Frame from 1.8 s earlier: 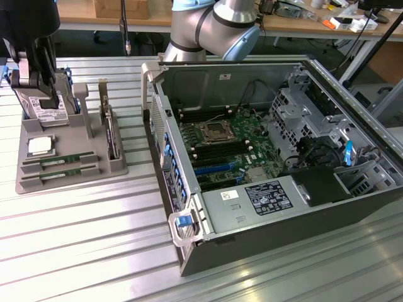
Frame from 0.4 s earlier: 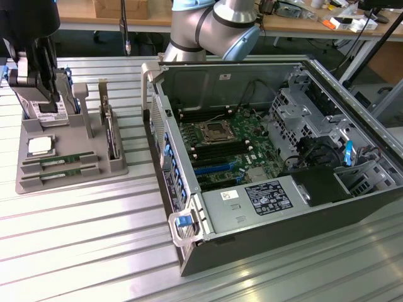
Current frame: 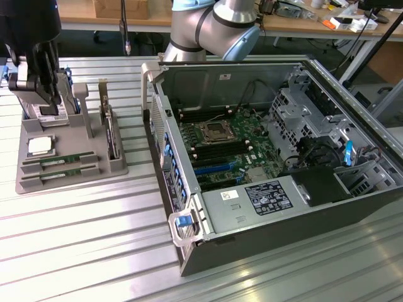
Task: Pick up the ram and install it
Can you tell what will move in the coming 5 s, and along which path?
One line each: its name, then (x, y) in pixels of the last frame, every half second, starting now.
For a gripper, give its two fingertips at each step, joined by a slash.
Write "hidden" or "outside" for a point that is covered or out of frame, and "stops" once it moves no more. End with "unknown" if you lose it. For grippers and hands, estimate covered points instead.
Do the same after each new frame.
gripper: (53, 104)/(51, 113) (55, 108)/(52, 117) (56, 111)/(54, 120) (56, 113)/(54, 122) (57, 115)/(55, 125) (58, 117)/(56, 126) (58, 118)/(56, 128) (59, 120)/(57, 129) (59, 121)/(57, 131) stops

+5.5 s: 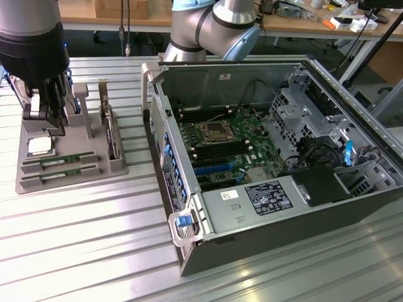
gripper: (60, 125)/(58, 134) (61, 126)/(59, 135) (61, 127)/(60, 136) (62, 129)/(60, 138) (63, 131)/(61, 140) (63, 133)/(61, 142) (64, 134)/(62, 143) (64, 136)/(63, 145) (65, 138)/(63, 147) (66, 139)/(64, 148) (66, 141)/(65, 150)

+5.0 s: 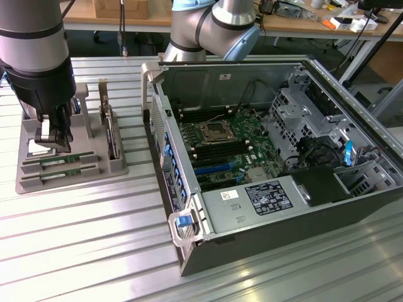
gripper: (66, 141)/(65, 150) (67, 143)/(65, 151) (67, 144)/(66, 153) (68, 146)/(66, 154) (68, 147)/(67, 156) (69, 148)/(67, 157) (69, 150)/(68, 158) (70, 151)/(68, 159) (70, 152)/(68, 160) stops

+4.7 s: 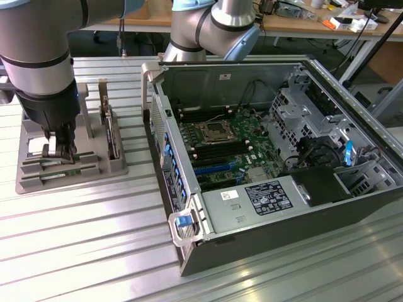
gripper: (70, 153)/(69, 162) (71, 154)/(69, 163) (71, 155)/(70, 164) (71, 156)/(70, 165) (72, 158)/(71, 166) (72, 159)/(71, 168) (73, 161)/(72, 169) (70, 163)/(69, 172) (69, 163)/(68, 171) (65, 165)/(65, 173) (65, 166)/(66, 174)

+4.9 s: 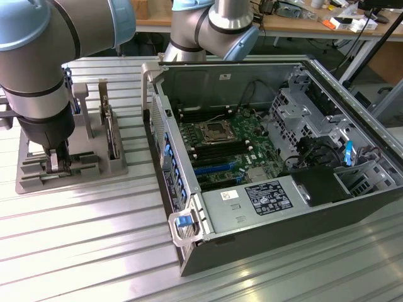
green RAM stick: (59, 174) (59, 174) (59, 174) (59, 174) (59, 173) (58, 170) (57, 167) (56, 165) (54, 162) (53, 159) (51, 156)
gripper: (65, 166)/(66, 174) (65, 167)/(66, 174) (65, 170)/(65, 171) (65, 170)/(65, 171) (65, 169)/(65, 170) (64, 166)/(64, 167) (63, 163)/(63, 164) (61, 160)/(61, 161) (60, 157)/(60, 158) (59, 155)/(59, 156) (58, 152)/(58, 153)

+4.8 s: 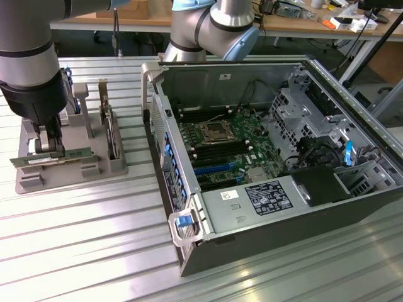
green RAM stick: (52, 157) (50, 155) (48, 152) (47, 149) (45, 145) (43, 140) (41, 136) (39, 132) (36, 127) (34, 122) (33, 120)
gripper: (58, 153)/(58, 154) (57, 151)/(57, 151) (56, 148)/(56, 149) (55, 145)/(55, 146) (53, 141)/(53, 141) (51, 136)/(51, 137) (49, 132)/(49, 132) (47, 127)/(47, 128) (45, 122)/(45, 123) (43, 117)/(43, 118) (41, 113)/(41, 114)

